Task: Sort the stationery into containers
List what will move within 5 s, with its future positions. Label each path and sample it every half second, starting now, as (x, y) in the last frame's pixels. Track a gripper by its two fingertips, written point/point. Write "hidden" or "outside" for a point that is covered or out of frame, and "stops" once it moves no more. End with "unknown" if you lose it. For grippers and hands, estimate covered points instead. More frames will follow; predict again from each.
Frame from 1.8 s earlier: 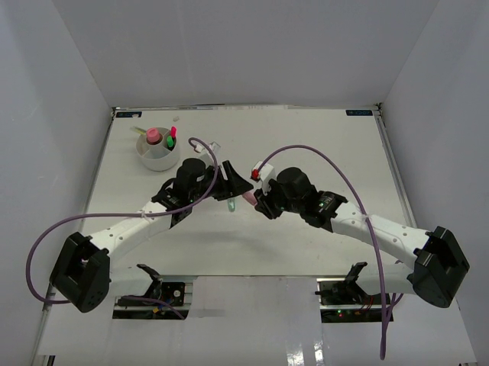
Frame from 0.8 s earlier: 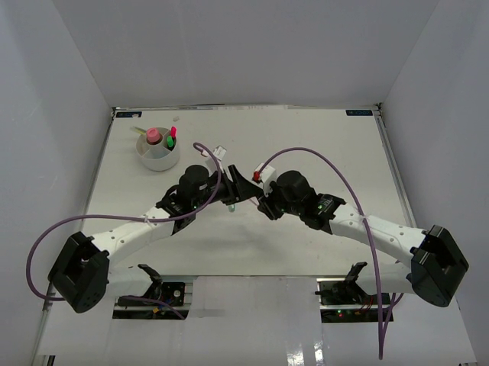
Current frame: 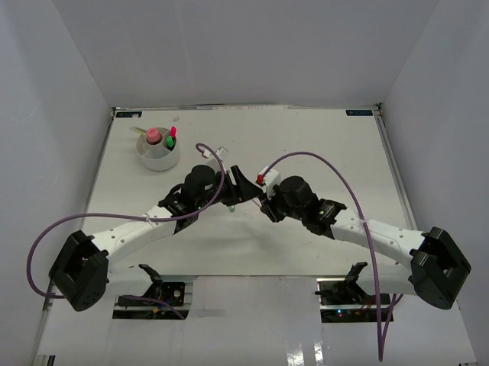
translucent pink highlighter: (257, 202) (260, 198) (262, 195) stops
robot's left gripper: (251, 193)/(262, 191) (237, 193)/(250, 188) (241, 193)/(253, 186) (247, 187)/(257, 180) (249, 183)/(255, 179) (250, 178)/(253, 177) (252, 178)/(255, 177) (255, 178)/(259, 178) (256, 180)/(259, 180) (258, 182)/(261, 182) (259, 183)/(262, 183)
robot's right gripper: (261, 208)/(266, 204) (263, 207)/(268, 202) (263, 202)/(268, 197) (263, 201)/(267, 196) (263, 201)/(267, 196) (262, 202)/(267, 197) (262, 202)/(267, 197) (263, 203)/(267, 197) (263, 203)/(267, 197) (263, 201)/(267, 196) (262, 198)/(267, 193)

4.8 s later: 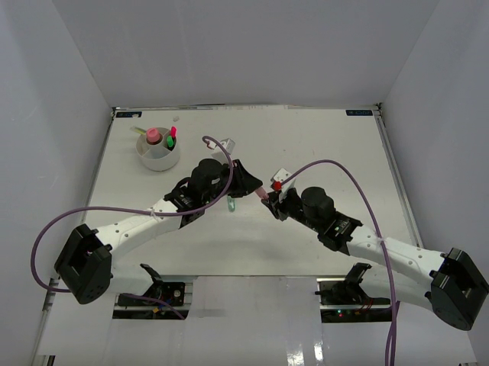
robot's left gripper: (259, 183)/(262, 183) (259, 183)/(262, 183) (261, 190)/(265, 189) (254, 184)/(266, 183) (236, 166)/(248, 165) (243, 176)/(252, 177) (244, 179)/(252, 180) (250, 183)/(253, 184) (253, 186)/(256, 187) (256, 186)/(259, 187) (258, 186)/(261, 187)

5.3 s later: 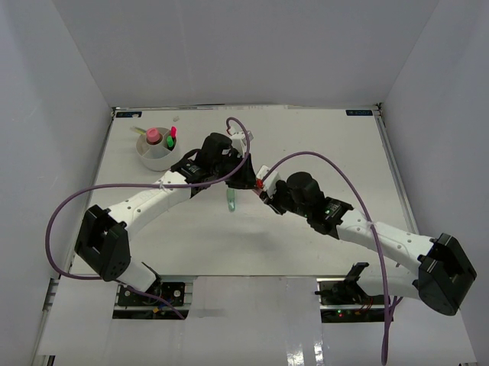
translucent pink highlighter: (255, 190) (254, 190) (243, 189) (193, 160) (155, 151) (149, 152) (154, 156) stops
robot's left gripper: (258, 186)/(261, 186) (258, 187)/(262, 188) (245, 185)/(248, 185) (187, 153)/(191, 152) (147, 146)/(150, 144) (142, 146)/(145, 144) (142, 150)/(150, 143) (139, 158)/(157, 144) (150, 189)/(168, 177) (152, 185)/(170, 174) (153, 184)/(170, 173)
robot's right gripper: (261, 198)/(264, 192) (252, 191)/(260, 178) (256, 197)/(272, 173) (266, 202)/(284, 182) (266, 206)/(284, 188) (265, 208)/(283, 189) (265, 209)/(283, 190) (255, 212)/(271, 194) (229, 197)/(249, 184) (229, 207)/(247, 198) (229, 207)/(244, 201)

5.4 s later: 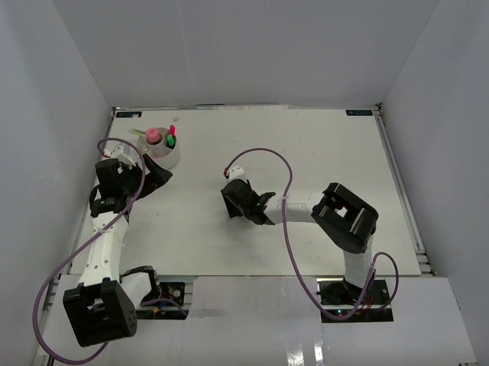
translucent green highlighter: hidden (232, 194) (237, 197) (242, 200) (243, 199) (241, 195) (236, 189) (233, 188) stops
robot's left gripper: (153, 183)/(170, 173) (153, 184)/(171, 173) (155, 184)/(172, 174) (175, 183)/(189, 174) (206, 194)/(217, 185) (222, 193)/(226, 179) (226, 190)/(229, 174) (226, 178)/(228, 165) (224, 175)/(226, 167) (224, 173)/(226, 168) (225, 169)/(226, 167)
robot's right gripper: (231, 206)/(243, 201) (233, 205)/(241, 201) (240, 205)/(244, 203) (251, 209)/(255, 206) (249, 204)/(253, 200) (248, 201)/(252, 196) (242, 197)/(246, 192) (238, 196)/(242, 191) (239, 195)/(243, 190) stops

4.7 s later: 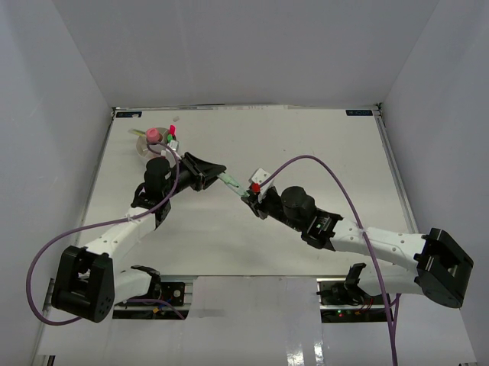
translucent green highlighter: (233, 185) (234, 185) (234, 185) (234, 185) (234, 185) (235, 186) (236, 186) (238, 185) (240, 186) (242, 188) (241, 190)
robot's left gripper: (224, 171)/(225, 167) (225, 169)/(226, 166) (224, 167)/(226, 165) (225, 168)/(227, 167) (226, 169)/(228, 167) (229, 171)/(232, 170) (233, 175)/(237, 174) (230, 162)/(238, 161) (231, 167)/(240, 167) (231, 167)/(239, 168) (235, 177)/(240, 178)

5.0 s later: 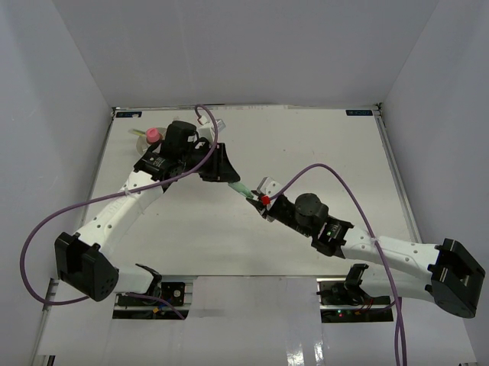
translucent green highlighter: (241, 190) (242, 190) (243, 190) (244, 190) (244, 188) (244, 186) (244, 183) (244, 180) (245, 176) stops
robot's left gripper: (235, 177)/(240, 178) (234, 176)/(240, 177) (235, 177)/(240, 178) (235, 177)/(240, 178) (237, 178)/(239, 178) (236, 177)/(238, 178) (237, 174)/(239, 174) (238, 172)/(241, 173) (239, 169)/(243, 169) (242, 168)/(246, 169) (247, 175)/(255, 177)
robot's right gripper: (247, 196)/(251, 191) (247, 196)/(251, 191) (249, 197)/(253, 191) (249, 196)/(253, 190) (249, 196)/(253, 190) (248, 193)/(252, 188) (248, 190)/(251, 185) (251, 187)/(254, 182) (251, 183)/(255, 178) (253, 183)/(257, 178) (250, 178)/(254, 172)

